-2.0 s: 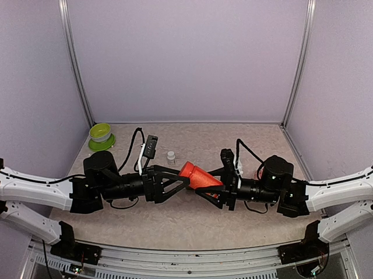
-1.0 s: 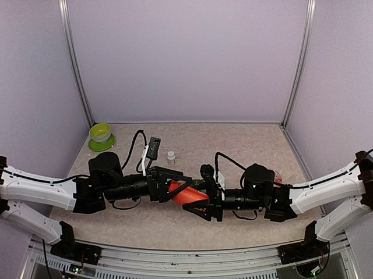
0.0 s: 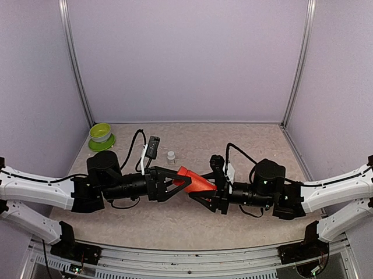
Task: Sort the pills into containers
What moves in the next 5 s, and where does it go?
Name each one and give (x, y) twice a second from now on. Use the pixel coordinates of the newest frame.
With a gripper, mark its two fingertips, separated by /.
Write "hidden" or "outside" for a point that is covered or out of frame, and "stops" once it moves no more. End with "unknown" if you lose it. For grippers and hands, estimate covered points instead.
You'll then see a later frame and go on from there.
red pill bottle: (196, 183) (189, 188) (187, 191) (192, 189) (196, 188) (197, 187) (197, 186) (196, 186) (194, 187) (195, 193) (198, 190)
robot's left gripper: (183, 175)/(191, 180) (183, 175)/(191, 180) (180, 174)/(189, 178) (177, 174)/(186, 174) (179, 178)/(188, 178) (181, 179)/(187, 178) (183, 179)/(188, 179) (183, 177)/(188, 178) (183, 176)/(187, 182) (177, 172)/(183, 177) (177, 182)/(186, 181)
robot's right gripper: (190, 193)/(196, 180) (182, 201)/(186, 187) (182, 203)/(186, 189) (190, 199)/(194, 185) (191, 198)/(196, 183) (192, 199)/(198, 184) (191, 198)/(197, 183) (190, 197)/(195, 183) (188, 200)/(191, 188) (191, 203)/(195, 190) (194, 202)/(199, 187)

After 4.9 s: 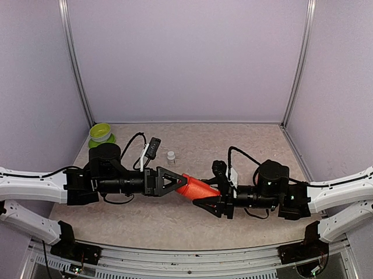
red pill bottle: (198, 189) (199, 191) (199, 192) (198, 193) (187, 184) (167, 180) (148, 177) (139, 174) (134, 172) stops
robot's left gripper: (176, 181)/(186, 180) (182, 185)/(189, 184) (184, 183)/(188, 183) (183, 185)/(187, 187) (172, 177)/(177, 178) (149, 173)/(160, 174) (137, 171)/(149, 173) (128, 170)/(140, 172) (124, 166)/(137, 169) (122, 166)/(140, 170) (121, 149)/(144, 150)
robot's right gripper: (194, 201)/(198, 187) (194, 202)/(199, 188) (193, 201)/(198, 186) (192, 204)/(196, 191) (192, 200)/(203, 178) (204, 190)/(219, 171) (203, 196)/(218, 177) (203, 198)/(219, 180) (205, 201)/(220, 184) (205, 202)/(221, 184) (206, 193)/(221, 171)

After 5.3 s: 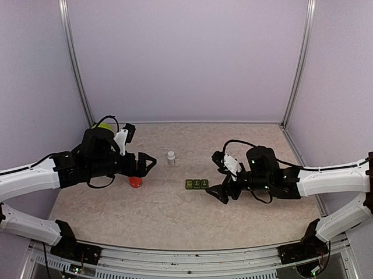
green pill organizer: (197, 184) (197, 184) (197, 184) (196, 185) (195, 186) (194, 187) (193, 191) (192, 195) stops
robot's left gripper: (135, 158)/(155, 161) (153, 178)/(171, 184) (158, 182)/(175, 187) (161, 185)/(178, 190) (162, 189)/(178, 194) (161, 190)/(178, 195) (169, 193)/(183, 193) (178, 192)/(187, 190) (181, 194)/(186, 191) stops
robot's right gripper: (206, 191)/(218, 172) (201, 197)/(209, 178) (202, 194)/(207, 178) (200, 194)/(204, 180) (200, 192)/(202, 184) (200, 191)/(202, 183) (197, 199)/(199, 189) (196, 204)/(197, 194) (195, 202)/(197, 191) (195, 203)/(198, 188) (194, 205)/(198, 187)

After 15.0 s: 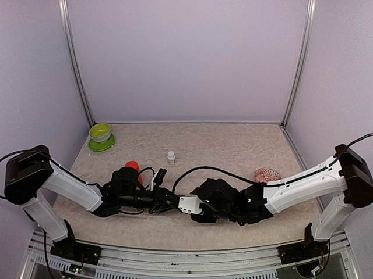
robot's right gripper: (190, 210)/(192, 194) (190, 208)/(191, 198) (189, 210)/(191, 199) (189, 217)/(191, 199) (197, 216)/(200, 195) (197, 210)/(201, 192) (198, 207)/(200, 196) (197, 212)/(200, 194) (197, 211)/(200, 193) (202, 212)/(206, 191) (200, 213)/(203, 193)

